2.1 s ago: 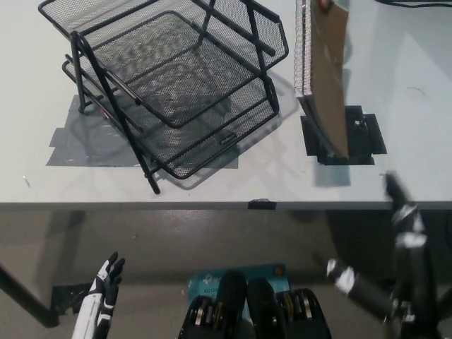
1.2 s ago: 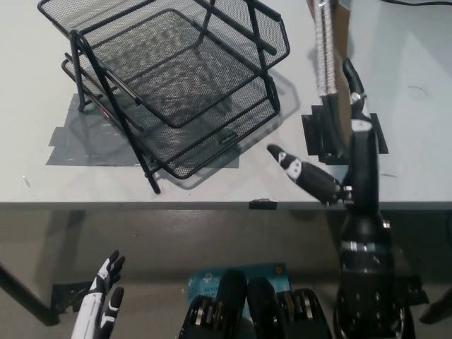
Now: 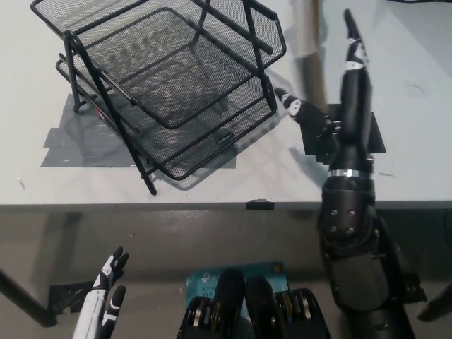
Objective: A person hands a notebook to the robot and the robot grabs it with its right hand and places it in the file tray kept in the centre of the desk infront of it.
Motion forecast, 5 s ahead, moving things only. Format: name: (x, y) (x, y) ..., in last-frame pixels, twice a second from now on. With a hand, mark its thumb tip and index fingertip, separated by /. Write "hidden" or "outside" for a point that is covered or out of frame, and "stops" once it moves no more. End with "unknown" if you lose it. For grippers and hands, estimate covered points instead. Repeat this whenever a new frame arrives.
brown spiral notebook: (309, 30) (299, 43) (312, 43) (319, 38) (328, 32) (390, 14) hidden (331, 12) (208, 27) (219, 67) (220, 71)
left robot hand: (122, 286)/(121, 247) (124, 286)/(123, 246) (127, 287)/(127, 247) (130, 287)/(129, 247) (134, 290)/(133, 249) (135, 291)/(133, 250) (135, 292)/(133, 250) (137, 295)/(137, 255) (141, 302)/(142, 263) stops
right robot hand: (276, 90)/(347, 10) (258, 94)/(324, 9) (273, 81)/(328, 21) (296, 64)/(331, 41) (308, 47)/(347, 42) (358, 11)/(412, 11) (417, 0)/(451, 0) (321, 21)/(346, 12) (249, 57)/(235, 31) (256, 96)/(249, 85) (258, 103)/(251, 96)

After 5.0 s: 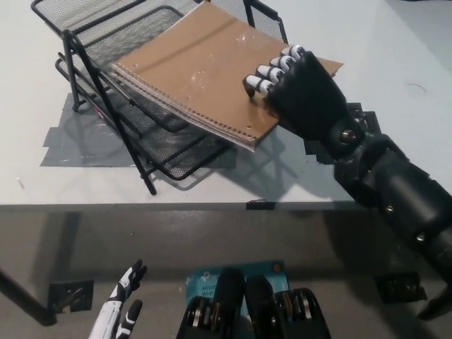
brown spiral notebook: (220, 71) (195, 32) (186, 17) (187, 33) (182, 30) (172, 16) (172, 26) (177, 35) (183, 39) (193, 45) (197, 48)
left robot hand: (138, 300)/(141, 260) (141, 299)/(142, 259) (144, 298)/(144, 256) (144, 297)/(145, 256) (144, 297)/(152, 261) (145, 296)/(159, 267) (146, 296)/(163, 272) (148, 294)/(165, 272) (149, 290)/(166, 271) (150, 286)/(166, 264) (150, 280)/(167, 259)
right robot hand: (258, 103)/(251, 96) (215, 50)/(197, 25) (201, 35)/(186, 10) (209, 58)/(199, 41) (200, 55)/(184, 34) (189, 36)/(181, 25) (194, 50)/(190, 44) (213, 62)/(214, 38) (239, 66)/(249, 9) (256, 71)/(266, 1) (282, 75)/(288, 0)

